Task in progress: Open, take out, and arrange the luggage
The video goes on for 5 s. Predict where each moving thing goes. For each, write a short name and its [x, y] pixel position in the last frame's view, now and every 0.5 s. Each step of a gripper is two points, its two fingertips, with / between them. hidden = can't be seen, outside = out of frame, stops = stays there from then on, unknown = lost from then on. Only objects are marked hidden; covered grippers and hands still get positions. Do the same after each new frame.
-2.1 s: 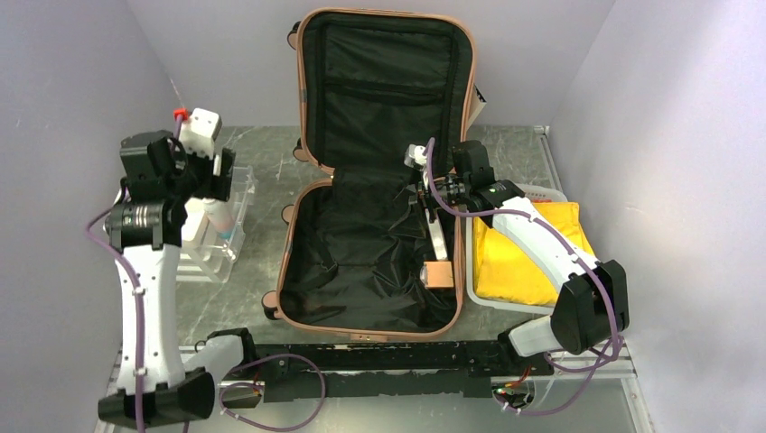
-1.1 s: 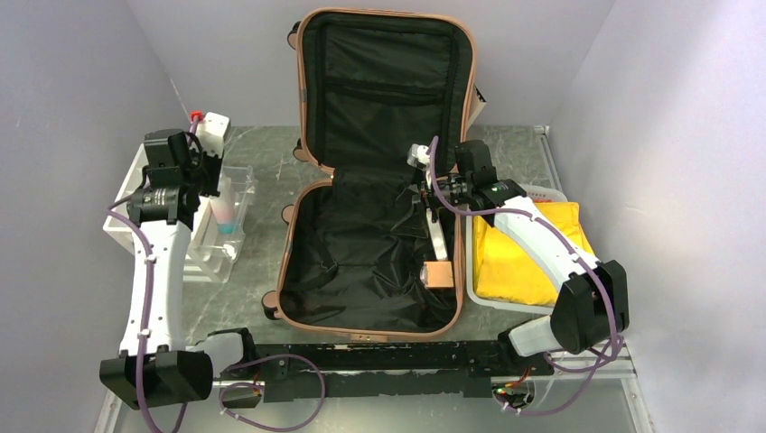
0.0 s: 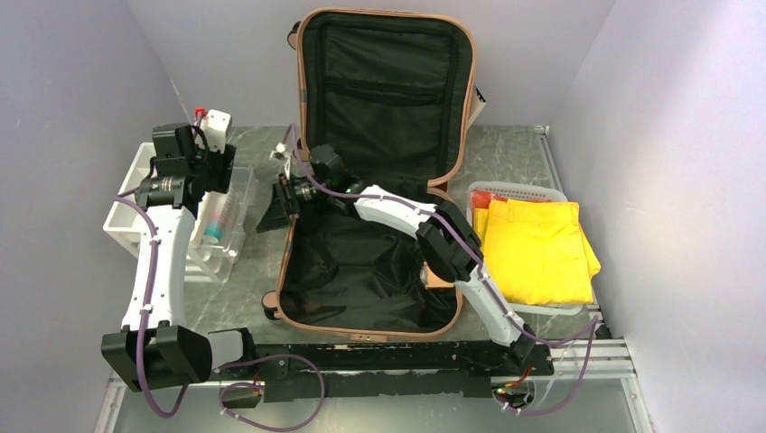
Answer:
white plastic drawer organizer: [176, 215] [176, 215] [176, 213] [175, 211] [176, 215] [180, 217] [184, 215] [189, 213] [197, 212] [205, 210] [210, 209]
robot's left gripper: [199, 168]/[225, 175] [171, 173]/[202, 176] [186, 174]/[200, 175] [191, 177]/[192, 177] [199, 186]/[199, 186] [202, 188]/[202, 188] [192, 182]/[192, 182] [184, 176]/[184, 175] [192, 174]/[192, 174] [195, 177]/[196, 177] [198, 182]/[198, 182]
robot's right gripper: [256, 231]/[263, 221] [238, 257]/[239, 246] [237, 244]/[237, 234] [235, 248]/[236, 238] [221, 250]/[222, 236] [228, 259]/[229, 243] [250, 238]/[255, 222] [250, 228]/[254, 223] [248, 228]/[250, 227] [247, 220]/[248, 223] [252, 211]/[248, 221]

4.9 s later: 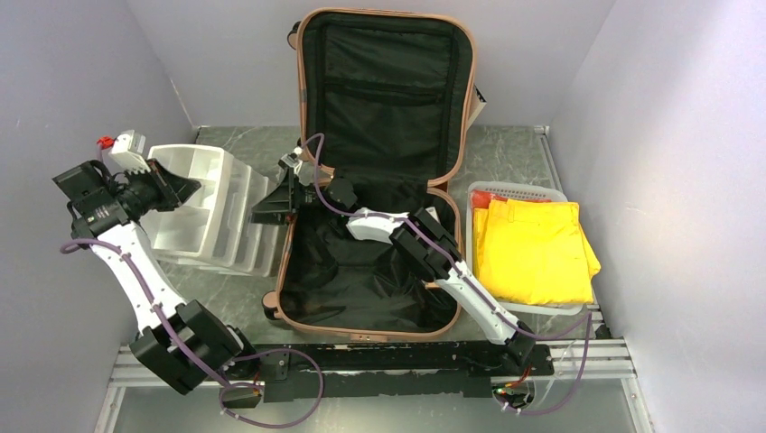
white plastic drawer organizer: [212, 209] [196, 210] [196, 211] [202, 211] [206, 214] [202, 217] [195, 220] [191, 223] [185, 225] [180, 228] [180, 228]
robot's left gripper: [199, 182]/[199, 182] [178, 186]/[178, 185] [180, 186]/[180, 186] [191, 187]/[191, 187] [197, 190]/[197, 190] [187, 191]/[187, 191] [182, 189]/[182, 189] [183, 187]/[183, 187] [183, 188]/[184, 188] stops
robot's right gripper: [251, 211]/[248, 220] [258, 214]/[253, 226] [251, 218]/[248, 223] [248, 214]/[248, 217] [249, 213]/[246, 221] [256, 212]/[249, 224] [263, 208]/[257, 221] [265, 212]/[260, 223] [252, 222]/[258, 230] [248, 225]/[261, 216] [268, 205]/[277, 179]

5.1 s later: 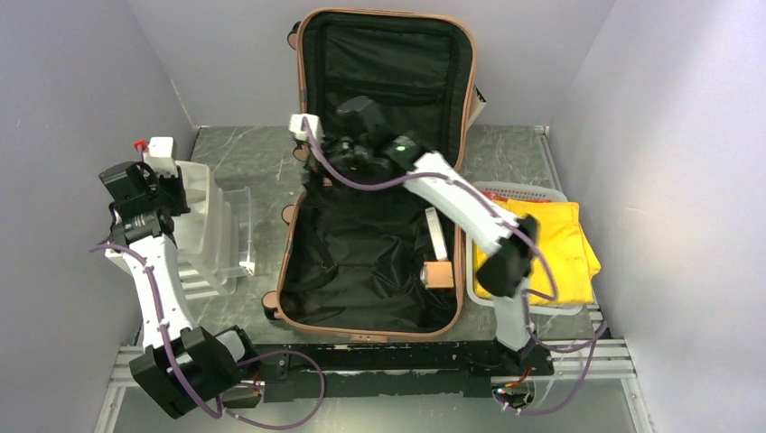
tan square box: [439, 274] [439, 274] hidden [439, 274] [436, 270] [347, 220] [259, 219] [232, 240] [235, 245] [238, 249] [237, 253]
robot's left gripper: [175, 193]/[184, 193] [162, 191]/[203, 193] [177, 199]/[216, 203] [177, 199]/[216, 203] [176, 199]/[216, 203] [182, 195]/[219, 200] [174, 174]/[212, 181] [177, 184]/[215, 191] stops
robot's right gripper: [299, 204]/[304, 170] [430, 273]/[424, 239] [442, 287]/[434, 253] [434, 292]/[426, 260] [427, 284]/[425, 261] [333, 233]/[332, 206] [247, 225]/[251, 204] [219, 250]/[219, 231] [222, 256]/[222, 236] [227, 259]/[228, 237] [234, 252]/[233, 218]

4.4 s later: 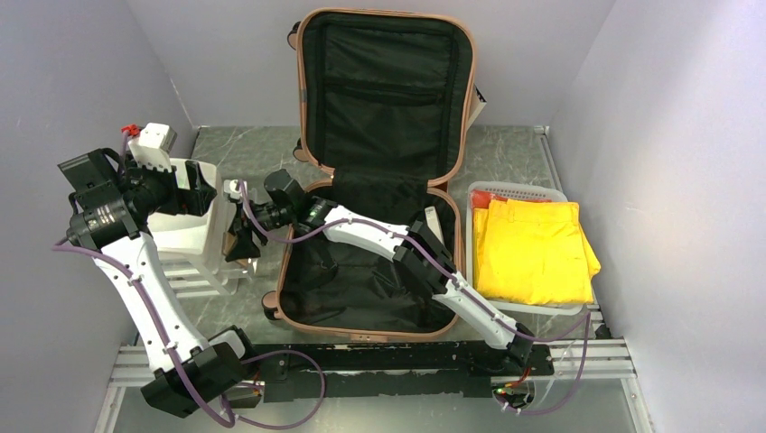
round blue and white jar: hidden hidden [433, 276] [433, 276] [433, 276] hidden hidden hidden hidden [232, 224] [236, 226]
robot's left gripper: [176, 183]/[215, 190] [176, 181]/[215, 188] [181, 188]/[220, 197] [192, 192]/[228, 201] [192, 192]/[228, 200] [193, 192]/[228, 200] [194, 191]/[229, 199] [197, 191]/[231, 199] [175, 174]/[213, 179] [173, 174]/[211, 178] [171, 181]/[209, 184]
robot's right gripper: [227, 257]/[227, 237] [233, 257]/[233, 225] [349, 224]/[346, 179] [450, 284]/[438, 252] [443, 286]/[428, 256] [439, 296]/[424, 268] [413, 259]/[406, 238] [298, 222]/[297, 198] [240, 216]/[242, 198] [231, 234]/[233, 216] [237, 237]/[241, 208]

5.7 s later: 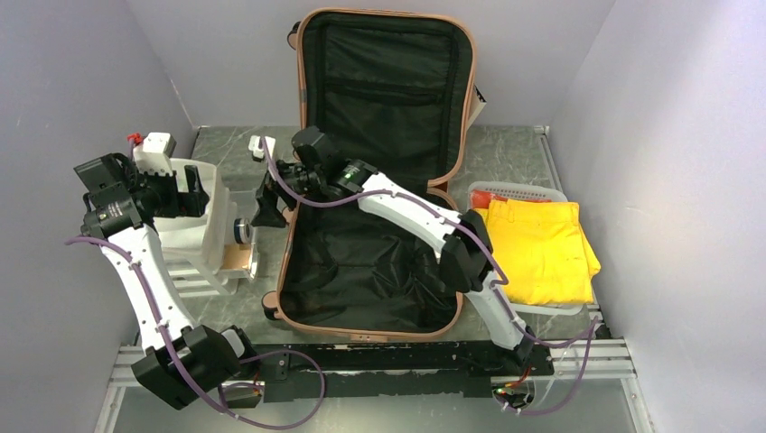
robot's right gripper: [252, 224]/[259, 193] [257, 241]/[268, 219] [242, 219]/[254, 194] [241, 221]/[252, 194] [252, 223]/[264, 195] [240, 207]/[252, 177] [246, 216]/[258, 187] [248, 221]/[260, 193] [230, 228]/[241, 199] [238, 221]/[251, 191] [269, 205]/[282, 184]

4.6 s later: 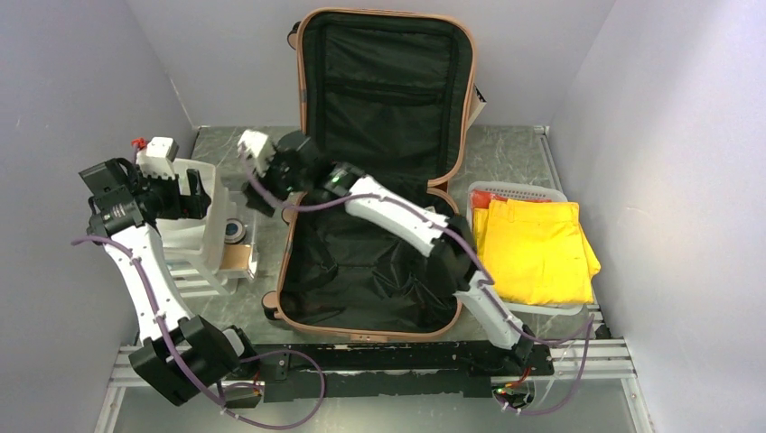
white plastic drawer organizer: [182, 228] [182, 228] [182, 228] [182, 228] [182, 228] [181, 228] [179, 225] [178, 223] [178, 222] [180, 219] [187, 205]
robot's left gripper: [172, 196]/[209, 199] [181, 189]/[216, 192] [189, 188]/[222, 192] [181, 180]/[216, 184] [203, 189]/[229, 195] [208, 199]/[223, 203] [212, 198]/[213, 198] [213, 196]/[214, 196] [211, 193]/[212, 193] [212, 191]/[213, 191] [209, 184]/[210, 184]
robot's right gripper: [247, 206]/[261, 177] [269, 214]/[280, 196] [266, 225]/[279, 212] [266, 225]/[278, 213] [267, 224]/[279, 212] [267, 222]/[279, 211] [267, 223]/[277, 212] [261, 235]/[266, 226] [260, 241]/[261, 238] [241, 243]/[241, 241] [236, 236]/[238, 231]

